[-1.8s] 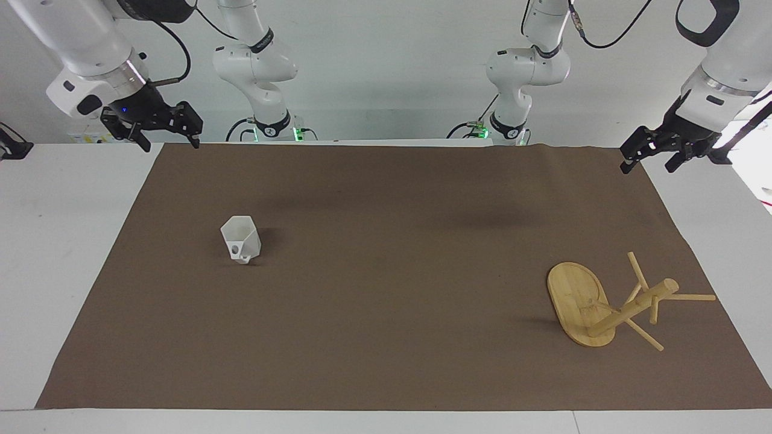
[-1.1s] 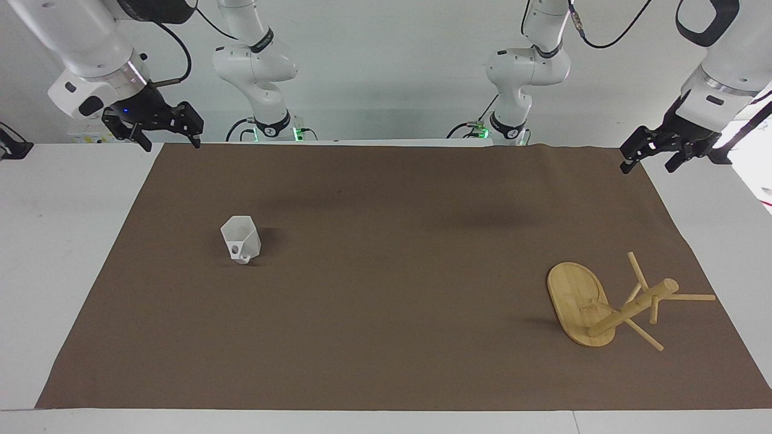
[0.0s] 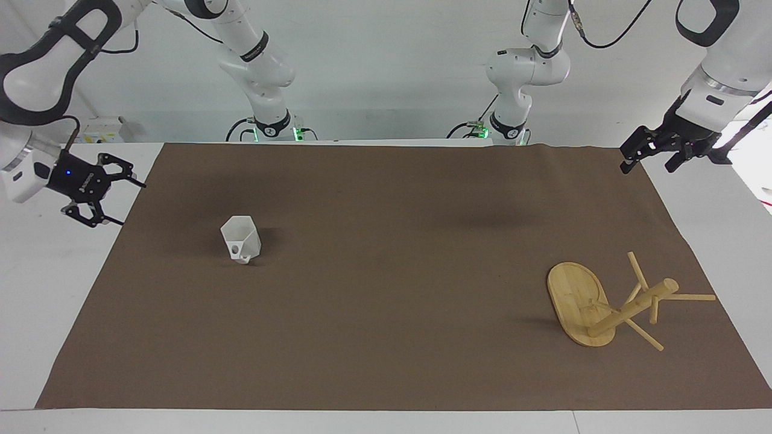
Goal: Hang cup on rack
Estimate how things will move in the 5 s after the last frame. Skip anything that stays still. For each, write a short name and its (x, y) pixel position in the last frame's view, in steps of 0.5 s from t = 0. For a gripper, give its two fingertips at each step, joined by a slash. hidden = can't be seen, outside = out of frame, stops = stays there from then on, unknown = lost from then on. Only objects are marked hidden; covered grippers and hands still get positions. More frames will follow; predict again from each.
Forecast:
white faceted cup: (241, 239) (241, 239) (241, 239) (241, 239) (242, 238) (244, 237) (244, 237) (244, 236) (263, 237) (331, 239) (381, 229)
robot's left gripper: (625, 169)/(667, 168) (625, 169)/(667, 168) (625, 169)/(667, 168) (625, 169)/(667, 168) (625, 169)/(667, 168) (625, 169)/(667, 168) (625, 169)/(667, 168) (625, 169)/(667, 168) (625, 169)/(666, 167) (607, 171)/(647, 169) (500, 170)/(537, 162)
robot's right gripper: (122, 220)/(143, 186) (177, 241)/(185, 210) (215, 241)/(223, 214) (229, 248)/(236, 222) (237, 251)/(244, 224) (240, 255)/(247, 229) (246, 256)/(253, 230) (251, 254)/(258, 229) (268, 254)/(273, 232) (342, 258)/(344, 234) (393, 252)/(396, 226)

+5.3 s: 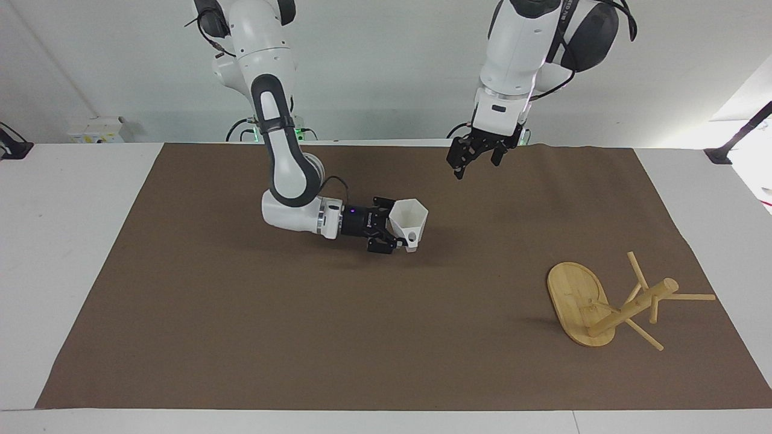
white faceted cup: (408, 223) (425, 221) (428, 217) (427, 218) (428, 223) (459, 238) (517, 261) (530, 266) (541, 276) (561, 284) (572, 291)
robot's left gripper: (461, 176)/(495, 164) (434, 196)/(462, 177) (431, 202)/(451, 187) (435, 207)/(437, 206) (436, 209)/(438, 208) (457, 221)/(459, 221) (528, 247)/(529, 247) (535, 250)/(535, 250) (542, 259)/(543, 259) (565, 268)/(565, 268) (571, 273)/(572, 272)
robot's right gripper: (414, 242)/(415, 217) (429, 237)/(430, 214) (430, 234)/(432, 212) (428, 237)/(431, 214) (424, 236)/(428, 209) (367, 251)/(372, 224) (258, 256)/(267, 224) (185, 222)/(212, 190) (163, 166)/(205, 150) (164, 138)/(206, 139) (152, 142)/(194, 145)

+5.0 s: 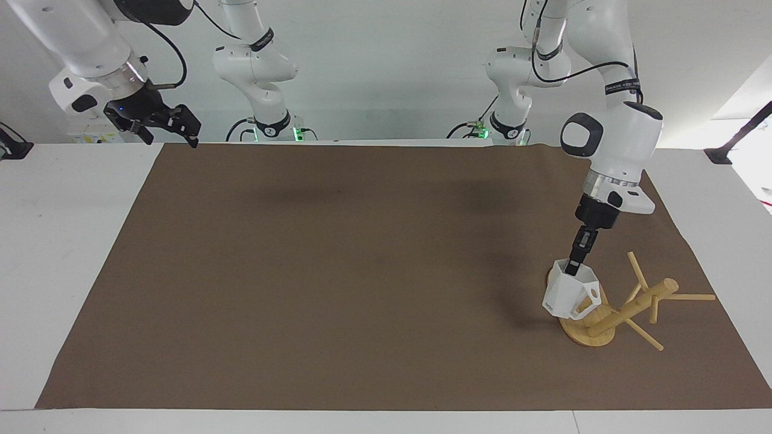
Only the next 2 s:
white faceted cup: (572, 291) (584, 295) (594, 322) (594, 316) (594, 314)
robot's left gripper: (571, 273)/(572, 272) (583, 277)/(583, 276) (587, 281)/(589, 271) (604, 251)/(611, 234) (618, 187)/(647, 174)

